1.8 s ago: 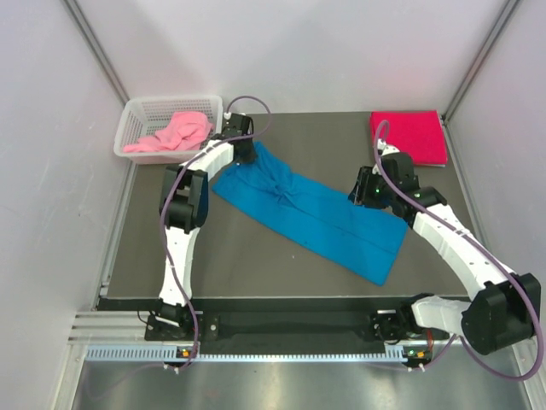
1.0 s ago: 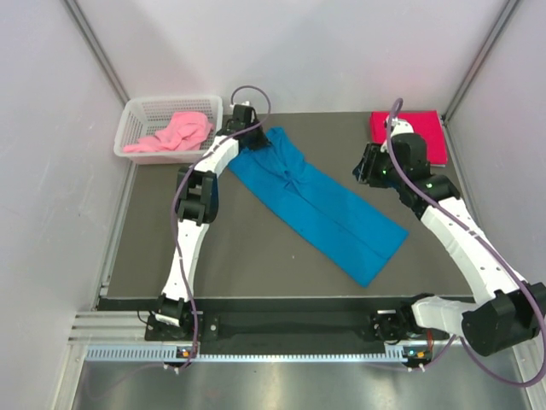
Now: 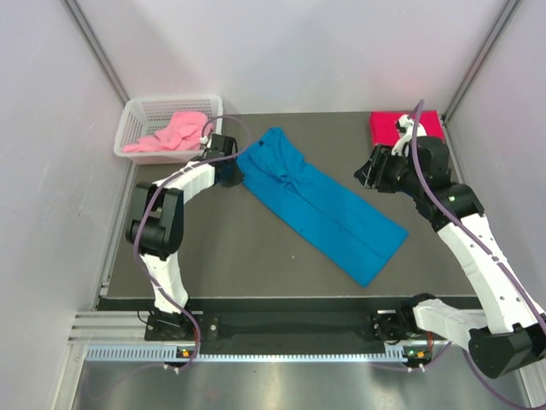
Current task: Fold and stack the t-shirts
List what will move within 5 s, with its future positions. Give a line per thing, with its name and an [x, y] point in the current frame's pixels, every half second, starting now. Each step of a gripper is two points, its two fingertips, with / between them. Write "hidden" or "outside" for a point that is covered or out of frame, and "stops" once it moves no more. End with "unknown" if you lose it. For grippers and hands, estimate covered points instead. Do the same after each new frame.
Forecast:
blue t-shirt: [317, 207] [317, 207] [317, 206] [317, 199] [315, 196] [315, 196] [315, 196] [315, 196] [315, 196] [305, 203] [295, 211]
robot's left gripper: [238, 182]/[241, 181] [242, 182]/[245, 180] [246, 173]/[246, 173] [257, 151]/[257, 151] [249, 169]/[255, 166] [297, 241]/[304, 238] [317, 278]/[325, 277] [327, 275]/[332, 273] [327, 278]/[327, 278] [282, 292]/[282, 292] [251, 299]/[251, 299]
robot's right gripper: [356, 173]/[370, 175] [355, 175]/[369, 176] [354, 174]/[368, 175] [351, 171]/[365, 172] [349, 175]/[363, 176] [353, 183]/[367, 184] [361, 194]/[376, 196] [361, 199]/[376, 201] [360, 200]/[375, 202] [354, 235]/[367, 237] [343, 272]/[353, 276]

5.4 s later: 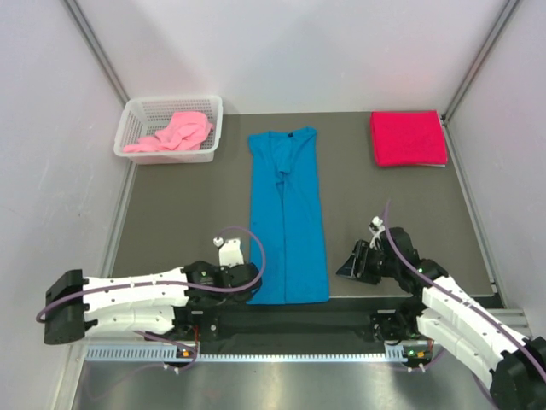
robot's left gripper: [244, 293]/[250, 292] [250, 284]/[258, 284] [239, 298]/[251, 296] [242, 303]/[253, 300] [243, 300]/[254, 298] [242, 301]/[253, 299] [250, 296]/[253, 296] [247, 297]/[255, 295] [249, 299]/[253, 297] [253, 299]/[253, 299] [262, 296]/[262, 296]
robot's right gripper: [338, 272]/[347, 275] [329, 288]/[339, 290] [329, 296]/[339, 299] [325, 295]/[334, 299] [322, 292]/[332, 296] [323, 291]/[333, 296] [324, 292]/[328, 294] [321, 294]/[328, 297] [324, 295]/[327, 297] [324, 298]/[324, 298] [321, 299]/[321, 299]

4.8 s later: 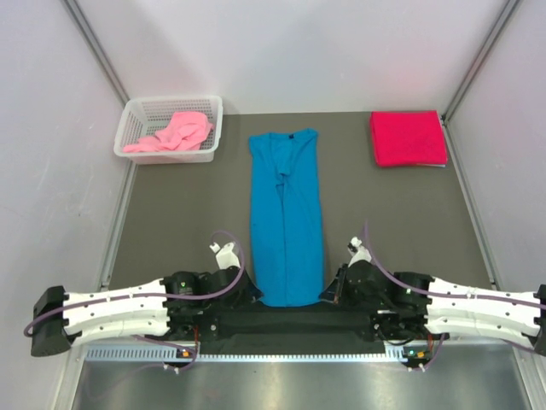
blue t-shirt: [287, 218] [287, 213] [287, 197] [286, 186] [286, 184] [285, 182] [284, 179] [282, 177] [282, 177] [282, 177] [281, 182]
robot's left gripper: [262, 295]/[262, 295] [261, 282]/[261, 282] [254, 230]/[254, 230] [262, 190]/[262, 190] [260, 178]/[260, 178] [257, 176]/[257, 176] [254, 171]/[255, 171] [243, 167]/[251, 164] [237, 190]/[247, 187] [242, 211]/[251, 208] [248, 227]/[248, 227]
robot's right gripper: [321, 296]/[321, 296] [317, 282]/[317, 282] [321, 234]/[321, 234] [310, 196]/[310, 196] [313, 182]/[313, 182] [312, 181]/[312, 181] [313, 177]/[313, 177] [310, 171]/[315, 172] [319, 197]/[330, 199] [312, 216]/[321, 217] [323, 233]/[323, 233]

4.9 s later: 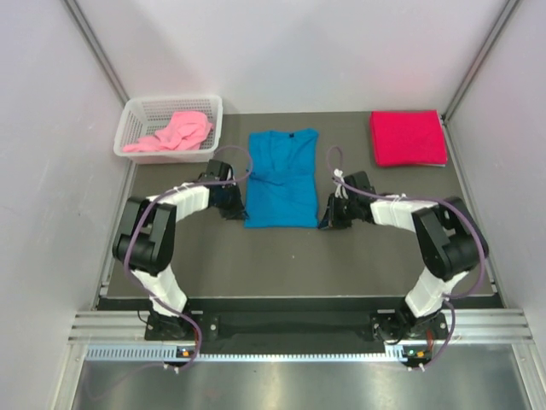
blue t-shirt: [282, 179] [277, 192] stops
robot's left gripper: [248, 218]/[248, 218] [237, 238]/[245, 235] [248, 198]/[252, 197] [248, 191]/[252, 190] [248, 187]/[252, 186] [248, 186]/[252, 185] [247, 183]/[250, 182] [246, 180]/[250, 179] [237, 173]/[247, 170] [237, 234]/[247, 230] [242, 241]/[250, 238]
robot's right gripper: [319, 228]/[319, 228] [327, 247]/[332, 247] [311, 190]/[320, 190] [301, 187]/[311, 184] [296, 181]/[304, 176] [297, 181]/[299, 179] [301, 180]/[301, 180] [301, 179]/[303, 178] [310, 185]/[320, 183] [315, 225]/[325, 224] [316, 236]/[317, 236]

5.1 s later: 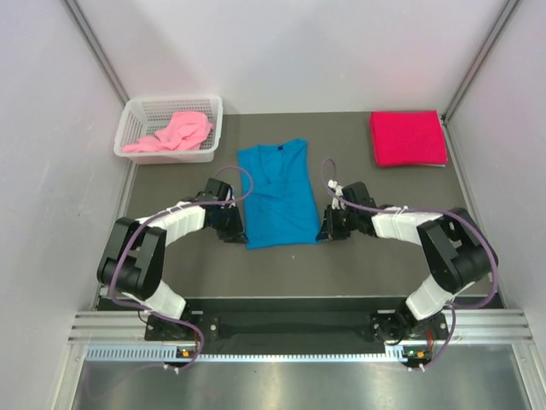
blue t-shirt: [279, 196] [287, 210] stops
robot's left gripper: [246, 241]/[248, 241] [251, 260]/[253, 260] [251, 235]/[257, 234] [255, 215]/[260, 213] [249, 214]/[254, 212] [247, 208]/[252, 207] [245, 206]/[251, 205] [244, 207]/[250, 206] [244, 201]/[250, 200] [245, 204]/[252, 203] [239, 222]/[247, 221]
robot's right gripper: [317, 239]/[318, 239] [327, 261]/[328, 261] [322, 229]/[322, 229] [289, 209]/[289, 209] [289, 213]/[289, 213] [289, 207]/[289, 207] [286, 204]/[286, 204] [287, 204]/[287, 204] [288, 195]/[288, 195] [283, 199]/[283, 199] [284, 203]/[284, 203]

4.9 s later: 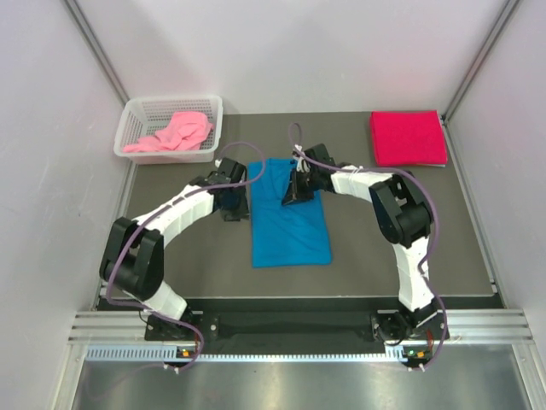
robot's left gripper: [240, 219]/[247, 218] [241, 250]/[251, 248] [248, 262]/[257, 259] [254, 266]/[259, 265] [251, 268]/[255, 267] [248, 270]/[257, 266] [254, 268]/[260, 265] [256, 267]/[256, 267] [258, 264]/[258, 264] [267, 250]/[267, 250] [261, 211]/[261, 211]
robot's right gripper: [282, 204]/[282, 204] [293, 198]/[298, 198] [326, 246]/[332, 246] [328, 257]/[333, 258] [331, 263]/[331, 263] [329, 263]/[334, 265] [327, 262]/[332, 263] [331, 265]/[331, 265] [335, 259]/[335, 259] [339, 245]/[339, 245] [330, 205]/[330, 205]

